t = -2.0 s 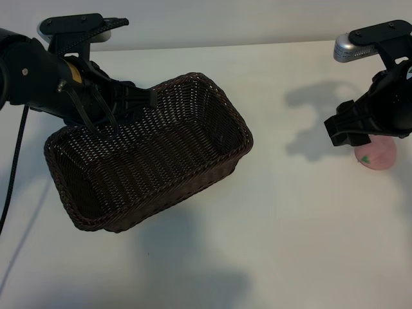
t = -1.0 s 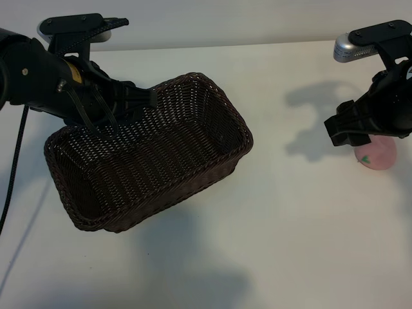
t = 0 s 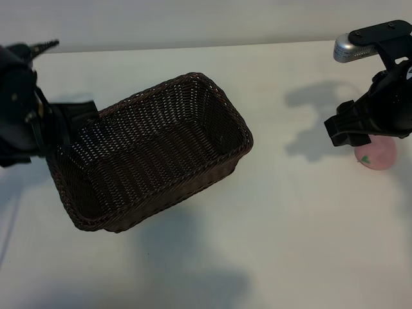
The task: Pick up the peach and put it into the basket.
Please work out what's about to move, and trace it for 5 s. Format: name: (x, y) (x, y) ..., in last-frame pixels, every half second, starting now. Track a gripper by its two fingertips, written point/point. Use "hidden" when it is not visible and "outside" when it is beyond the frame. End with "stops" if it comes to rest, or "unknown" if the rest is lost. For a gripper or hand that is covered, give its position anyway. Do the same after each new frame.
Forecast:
dark brown wicker basket: (148, 152) (148, 152) (148, 152) (148, 152) (148, 152) (153, 150) (160, 146) (168, 141) (175, 136) (183, 123) (189, 102)
left gripper: (5, 164)/(72, 140) (16, 176)/(80, 151) (20, 192)/(81, 166) (26, 196)/(85, 169) (38, 197)/(95, 173) (56, 191)/(85, 179) (66, 181)/(84, 173) (72, 171)/(87, 165) (79, 161)/(90, 156) (82, 151)/(94, 147) (76, 113)/(89, 110)

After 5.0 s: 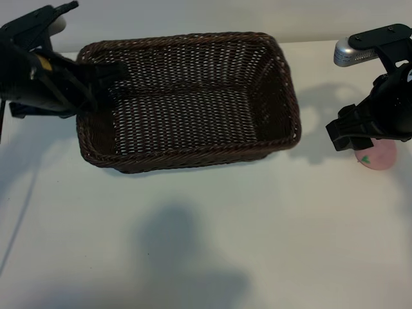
dark brown wicker basket: (189, 102) (206, 103) (222, 106) (238, 109) (241, 110) stops
left gripper: (76, 113)/(89, 110) (100, 108)/(112, 106) (121, 110)/(133, 108) (142, 113)/(154, 111) (137, 116)/(170, 110) (126, 101)/(173, 94) (78, 69)/(124, 67) outside outside outside outside

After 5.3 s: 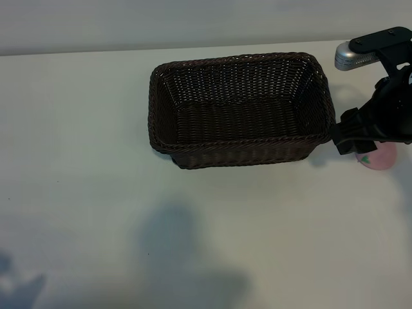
pink peach: (375, 151) (375, 151) (375, 151) (375, 151) (375, 151) (374, 152) (372, 154) (369, 129) (366, 101) (337, 81) (279, 83)
right gripper: (360, 151)/(370, 149) (360, 149)/(370, 147) (362, 141)/(377, 140) (360, 142)/(392, 139) (360, 142)/(400, 142) (360, 148)/(396, 147) (371, 152)/(388, 149) (370, 126)/(386, 123) (368, 97)/(385, 94) (340, 76)/(356, 73) (281, 77)/(296, 73)

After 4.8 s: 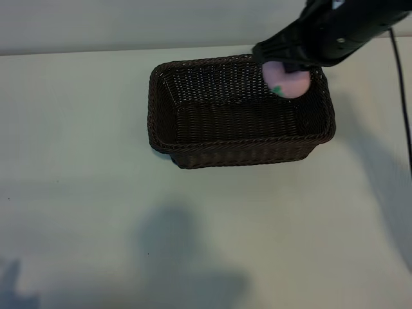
pink peach: (286, 77) (268, 100) (258, 119) (257, 124) stops
right gripper: (288, 71)/(305, 68) (269, 95)/(283, 90) (258, 117)/(271, 111) (248, 112)/(272, 106) (257, 86)/(298, 80) (339, 44)/(377, 39) outside outside outside outside outside

